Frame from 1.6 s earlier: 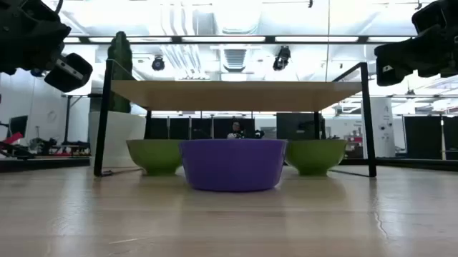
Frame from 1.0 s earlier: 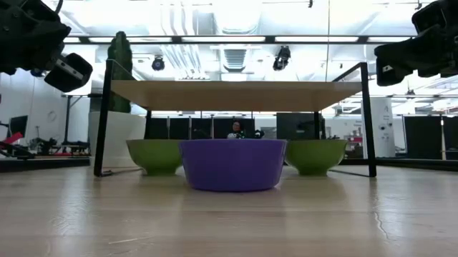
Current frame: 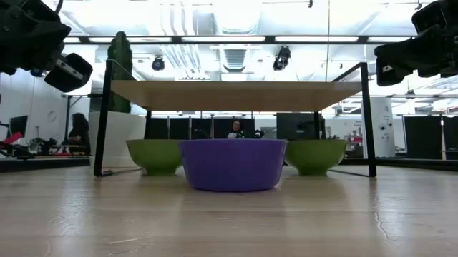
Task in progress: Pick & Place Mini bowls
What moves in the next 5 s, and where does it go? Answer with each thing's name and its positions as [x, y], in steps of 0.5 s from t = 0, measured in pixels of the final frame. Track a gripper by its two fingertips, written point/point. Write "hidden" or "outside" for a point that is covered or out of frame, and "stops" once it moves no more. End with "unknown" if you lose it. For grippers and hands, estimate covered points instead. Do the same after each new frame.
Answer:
robot's left gripper: [61, 37]/[61, 37] [61, 37]/[61, 37] [61, 37]/[61, 37] [65, 23]/[65, 23] outside outside outside outside outside outside outside
robot's right gripper: [376, 51]/[376, 51] [376, 51]/[376, 51] [376, 51]/[376, 51] [379, 34]/[379, 34] [381, 8]/[381, 8] outside outside outside [364, 28]/[354, 25] [343, 109]/[332, 87] [321, 133]/[318, 115]

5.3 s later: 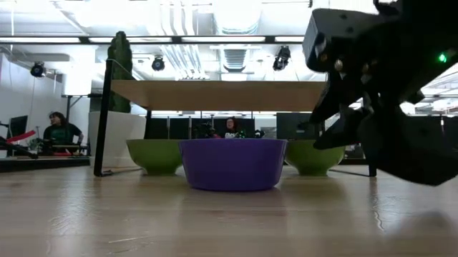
green bowl: [316, 156] [316, 156] [316, 156] [316, 156] [314, 156] [316, 151] [324, 151] [340, 122] [346, 55] [314, 14] [286, 7]
robot's right gripper: [317, 145]/[313, 123] [313, 141]/[312, 121] [311, 151]/[311, 133] [315, 155]/[315, 138] [312, 149]/[312, 141] [315, 148]/[315, 148] [329, 147]/[329, 147] [354, 103]/[354, 103] [372, 12]/[372, 12] outside outside

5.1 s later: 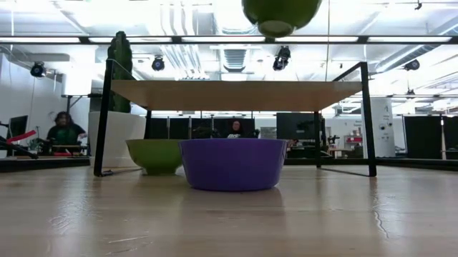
green bowl: [281, 6] [296, 24] [301, 54] [299, 64] [299, 69] stops
robot's right gripper: outside [290, 6]/[290, 6] [298, 39]/[298, 39] [296, 52]/[296, 52] [296, 58]/[296, 58] [294, 60]/[294, 59] [292, 60]/[292, 58] [298, 39]/[296, 38] outside/[356, 2] outside outside

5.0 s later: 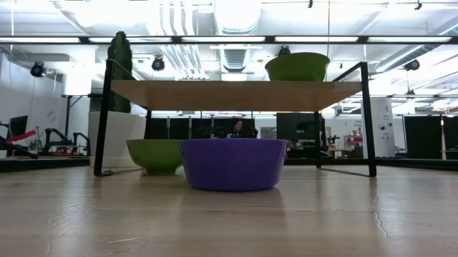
purple bowl: hidden hidden hidden hidden hidden hidden [313, 2] [248, 5] [231, 21] [228, 39] [226, 53]
robot's right gripper: outside outside outside outside outside outside outside outside [242, 20]/[242, 20] [239, 39]/[239, 39] [232, 68]/[232, 68]

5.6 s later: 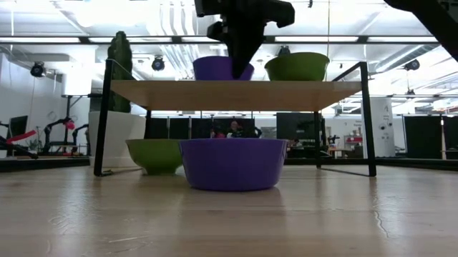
purple bowl: [233, 165] [233, 165] [233, 165] [233, 165] [232, 164] [229, 163] [227, 161] [220, 136] [216, 74] [225, 10] [223, 45]
robot's left gripper: outside outside outside outside [172, 31]/[156, 24] [201, 105]/[190, 110] [211, 147]/[202, 160] [212, 147]/[212, 147] [196, 28]/[196, 28] outside [230, 32]/[230, 32]
robot's right gripper: [237, 77]/[237, 77] [237, 76]/[235, 76] [237, 35]/[232, 36] outside outside outside outside outside outside outside outside

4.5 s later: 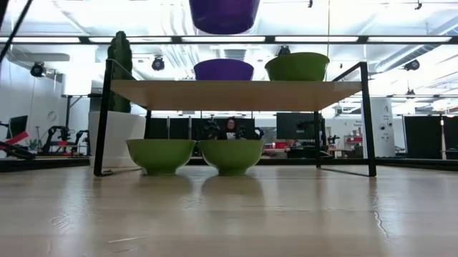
purple bowl: [225, 10] [223, 45] [222, 55] [222, 62] [222, 69] stops
robot's left gripper: outside [230, 32]/[230, 32] [228, 45]/[228, 45] [228, 49]/[229, 47] [220, 48]/[222, 46] [206, 14]/[207, 8] outside outside outside outside outside
robot's right gripper: outside outside outside outside outside outside [314, 70]/[300, 55] [251, 110]/[250, 95] [248, 134]/[249, 117] [236, 147]/[238, 129] [232, 146]/[235, 133]

